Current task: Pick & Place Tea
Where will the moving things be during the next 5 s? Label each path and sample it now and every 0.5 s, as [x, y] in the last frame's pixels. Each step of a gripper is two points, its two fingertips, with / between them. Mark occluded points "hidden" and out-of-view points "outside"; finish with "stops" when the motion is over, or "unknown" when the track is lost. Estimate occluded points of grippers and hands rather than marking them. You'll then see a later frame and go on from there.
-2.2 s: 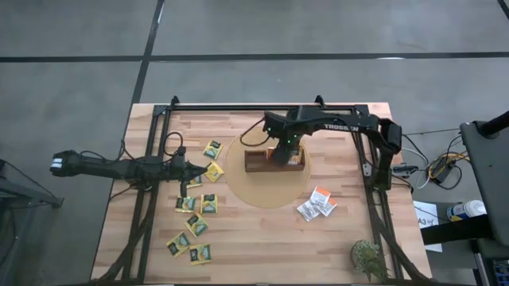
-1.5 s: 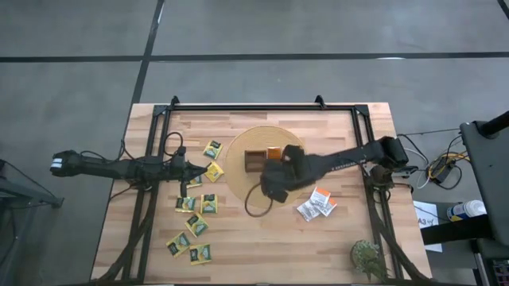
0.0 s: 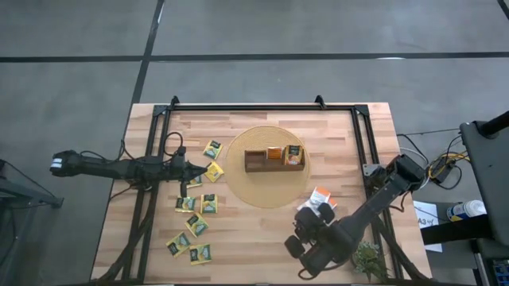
orange and white tea packet: [320, 196] [320, 196] [320, 196] [320, 196] [320, 196] [322, 194] [323, 194] [314, 192] [304, 187] [293, 179] [287, 165]
orange and white tea packet: [327, 207] hidden hidden hidden [329, 207] [333, 207] [337, 208] [337, 208] hidden [337, 208] [337, 208]
robot's right gripper: [295, 223]/[297, 220] [308, 219]/[311, 217] [311, 214]/[313, 212] [310, 205]/[313, 203] [310, 205]/[318, 198] [315, 201]/[322, 195] [322, 198]/[322, 198] [312, 193]/[312, 193] [303, 193]/[303, 193] [292, 185]/[292, 185] [288, 170]/[288, 170]

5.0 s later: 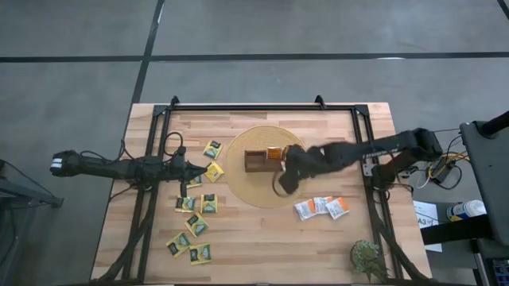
orange and white tea packet: [287, 166] [285, 156] [278, 151] [276, 151] [275, 153] [275, 153] [275, 155] [276, 157] [276, 159] hidden hidden
robot's right gripper: [289, 171]/[289, 171] [283, 158]/[283, 158] [278, 153]/[278, 153] [275, 155]/[275, 155] [276, 157]/[276, 157] [277, 153]/[277, 153] [273, 153]/[275, 150] [274, 152]/[277, 148] [272, 166]/[274, 162] [256, 169]/[258, 164] [263, 167]/[264, 163]

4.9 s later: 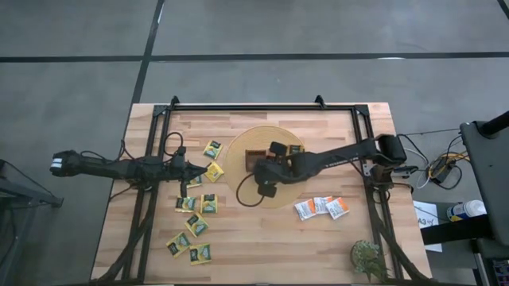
robot's right gripper: [261, 167]/[262, 164] [269, 169]/[270, 166] [270, 178]/[271, 176] [277, 166]/[278, 164] [279, 150]/[281, 147] [280, 144]/[282, 141] [281, 131]/[284, 129] [273, 156]/[275, 153] [275, 153]/[276, 150] [274, 153]/[275, 150] [273, 158]/[275, 155]

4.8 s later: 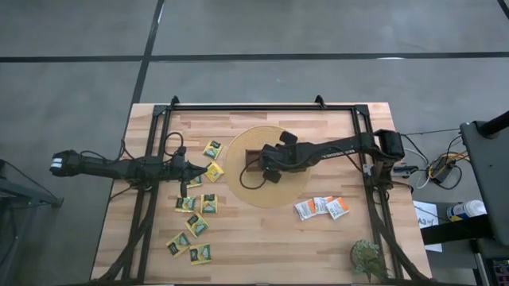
robot's right gripper: [272, 154]/[273, 152] [277, 169]/[279, 166] [278, 176]/[280, 173] [280, 191]/[282, 189] [267, 207]/[270, 204] [260, 200]/[262, 197] [269, 209]/[272, 208] [293, 229]/[296, 228] [310, 225]/[313, 224] [330, 217]/[333, 217] [329, 218]/[332, 217]

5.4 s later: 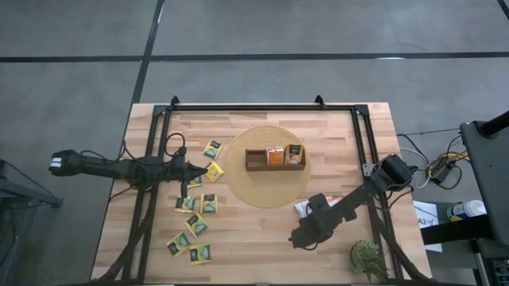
orange and white tea packet: [337, 208] [337, 208] [337, 208] [337, 208] [336, 209] hidden hidden [334, 211] [334, 211] [331, 214] [329, 217]
robot's right gripper: [329, 217]/[332, 216] [327, 218]/[335, 215] [328, 217]/[337, 214] [336, 217]/[343, 215] [337, 220]/[337, 220] [336, 216]/[336, 216] [322, 209]/[322, 209] [315, 216]/[321, 213] [318, 217]/[331, 213] [321, 222]/[326, 220] [319, 222]/[319, 222]

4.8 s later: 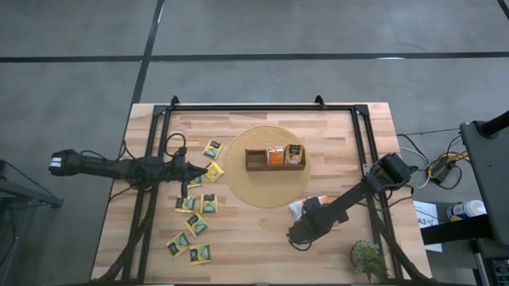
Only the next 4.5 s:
orange and white tea packet: [329, 217] hidden hidden hidden [270, 160] [274, 158] stops
robot's right gripper: [322, 223]/[322, 223] [299, 208]/[299, 208] [285, 185]/[285, 185] [270, 169]/[270, 169] [268, 165]/[268, 165] [275, 166]/[275, 166] [279, 160]/[279, 160] [279, 165]/[279, 165] stops

